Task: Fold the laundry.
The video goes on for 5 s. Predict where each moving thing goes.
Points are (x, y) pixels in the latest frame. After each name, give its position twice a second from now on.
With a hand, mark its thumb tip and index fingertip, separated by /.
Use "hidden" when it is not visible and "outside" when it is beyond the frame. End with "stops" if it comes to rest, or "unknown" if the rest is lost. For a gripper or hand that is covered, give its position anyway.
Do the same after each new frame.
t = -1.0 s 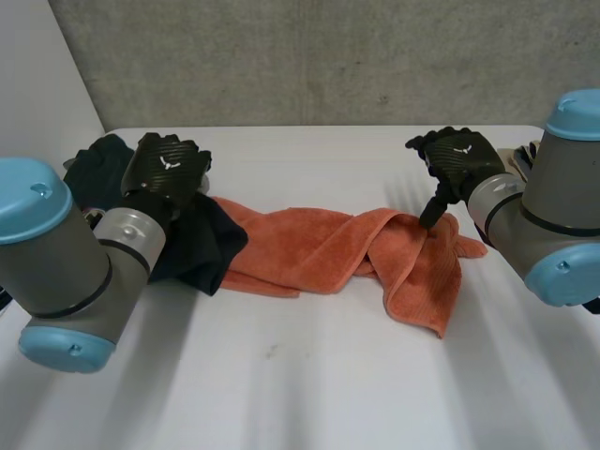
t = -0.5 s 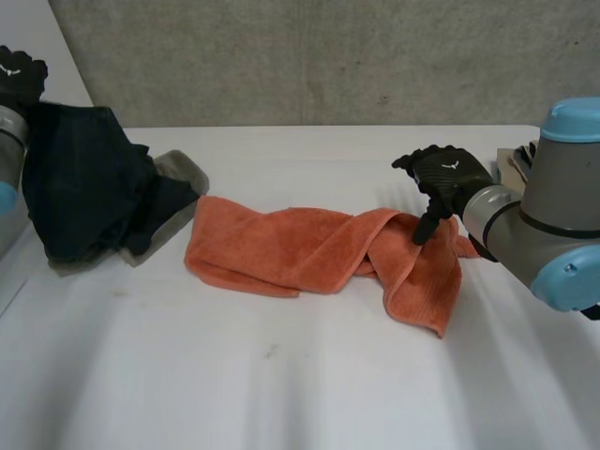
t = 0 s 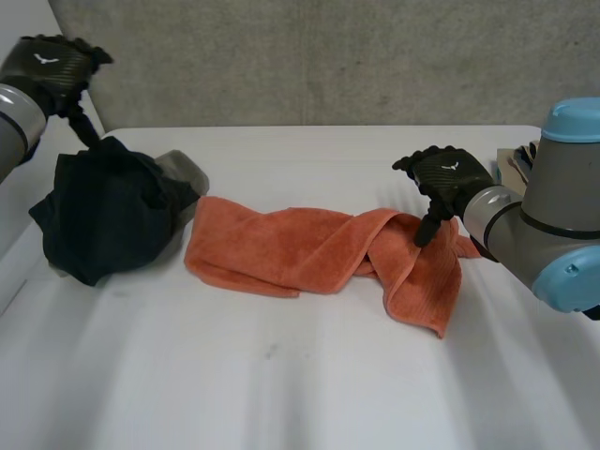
orange towel: (336, 258) (336, 258) (336, 258) (336, 258) (336, 258) (335, 243) (317, 257) (319, 258) (322, 259) (327, 258) (347, 247)
dark green-black cloth: (112, 210) (108, 209) (97, 183) (93, 189) stops
left black-gloved robot hand: (97, 145)/(112, 61) (157, 230)/(171, 201) (118, 175)/(124, 141) (196, 275)/(234, 208) (251, 269)/(286, 210) (247, 213)/(269, 181) (228, 240)/(247, 204) (226, 275)/(253, 236) (225, 310)/(259, 267) (215, 318)/(251, 275) (169, 216)/(188, 190)
right black-gloved robot hand: (420, 245)/(394, 168) (417, 252)/(390, 175) (417, 256)/(388, 179) (430, 262)/(393, 187) (409, 259)/(402, 198) (433, 204)/(421, 183) (428, 192)/(408, 170) (445, 208)/(429, 186) (462, 223)/(450, 201) (488, 226)/(479, 203) (552, 177)/(540, 152)

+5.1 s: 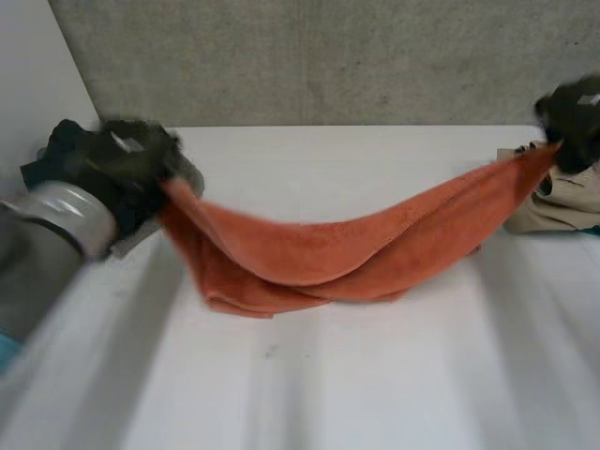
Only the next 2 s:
orange towel: (351, 245) (334, 255) (338, 92) (309, 187) (302, 218)
left black-gloved robot hand: (160, 196)/(175, 172) (137, 177)/(143, 153) (113, 62)/(107, 32) (124, 222)/(130, 200) (129, 274)/(144, 253)
right black-gloved robot hand: (564, 167)/(552, 142) (536, 166)/(519, 145) (544, 62)/(544, 34) (496, 203)/(484, 173) (487, 246)/(473, 216)

